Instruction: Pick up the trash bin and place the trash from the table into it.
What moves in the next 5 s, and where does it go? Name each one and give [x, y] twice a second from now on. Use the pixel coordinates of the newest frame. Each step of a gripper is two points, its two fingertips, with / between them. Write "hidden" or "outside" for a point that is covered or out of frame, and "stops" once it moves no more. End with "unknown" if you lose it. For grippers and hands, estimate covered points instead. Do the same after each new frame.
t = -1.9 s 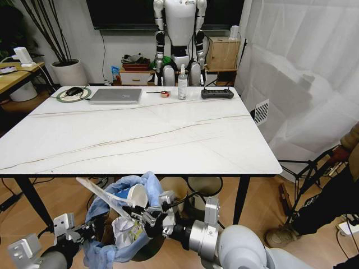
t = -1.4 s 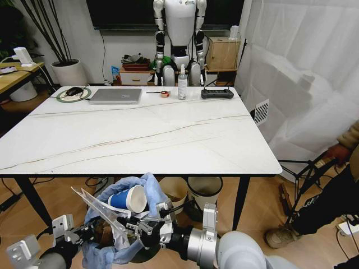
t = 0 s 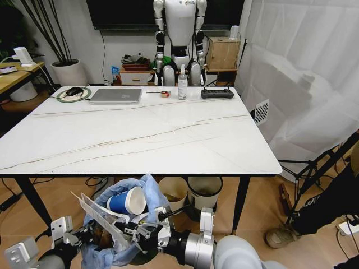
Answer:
trash bin with blue liner: [123, 225] [123, 225] [123, 226] [125, 225] [127, 224] [131, 220] [135, 215] [137, 214] [138, 218] [136, 218] [135, 216]
white printed packaging card: [103, 220] [105, 219] [108, 225] [114, 224] [119, 220] [124, 216] [127, 211] [130, 210] [131, 215] stops
blue and white paper cup: [127, 202] [127, 202] [126, 203] [128, 202] [130, 201] [135, 198] [138, 193] [142, 193] [143, 197] stops
robot's left gripper: [95, 220]/[95, 220] [95, 220]/[95, 220] [95, 222]/[95, 222] [96, 221]/[96, 221] [98, 219]/[98, 219] [102, 214]/[102, 214] [105, 206]/[105, 206] [109, 204]/[109, 204] [108, 209]/[108, 209] [104, 205]/[105, 205] [105, 203]/[105, 203]
robot's right gripper: [119, 226]/[119, 226] [120, 223]/[120, 223] [125, 222]/[116, 226] [137, 213]/[117, 222] [146, 194]/[127, 203] [212, 134]/[192, 138] [263, 134]/[240, 134] [301, 154]/[272, 155] [301, 165]/[272, 166] stops

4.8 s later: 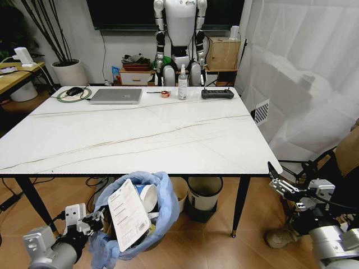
trash bin with blue liner: [135, 217] [135, 215] [134, 215] [131, 222] [128, 228] [124, 233] [121, 234] [118, 235] [123, 232] [128, 231] [129, 231]
white printed packaging card: [128, 215] [129, 211] [128, 212] [125, 218] [122, 224] [118, 229] [116, 232] [113, 234] [117, 232] [122, 230] [123, 231]
blue and white paper cup: [140, 197] [140, 194] [140, 194] [137, 201] [133, 208] [129, 214] [126, 217] [123, 220] [127, 217] [132, 216] [133, 217]
robot's left gripper: [105, 205]/[105, 205] [105, 203]/[105, 203] [105, 204]/[105, 204] [105, 209]/[105, 209] [102, 218]/[102, 218] [99, 227]/[99, 227] [96, 225]/[96, 225] [94, 230]/[94, 230] [100, 229]/[100, 229] [105, 228]/[105, 228] [105, 229]/[106, 229]

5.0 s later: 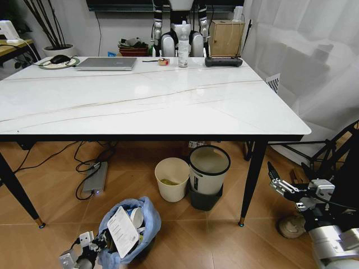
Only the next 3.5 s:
white printed packaging card: [123, 231] [124, 231] [124, 231] [124, 231] [122, 230] [122, 222] stops
blue and white paper cup: [133, 217] [134, 217] [134, 217] [134, 217] [131, 216] [128, 210] stops
robot's left gripper: [105, 229]/[106, 229] [107, 228]/[107, 228] [107, 229]/[107, 229] [106, 229]/[106, 229] [104, 228]/[104, 228] [102, 228]/[108, 226] [95, 233]/[110, 226] [81, 233]/[101, 226]

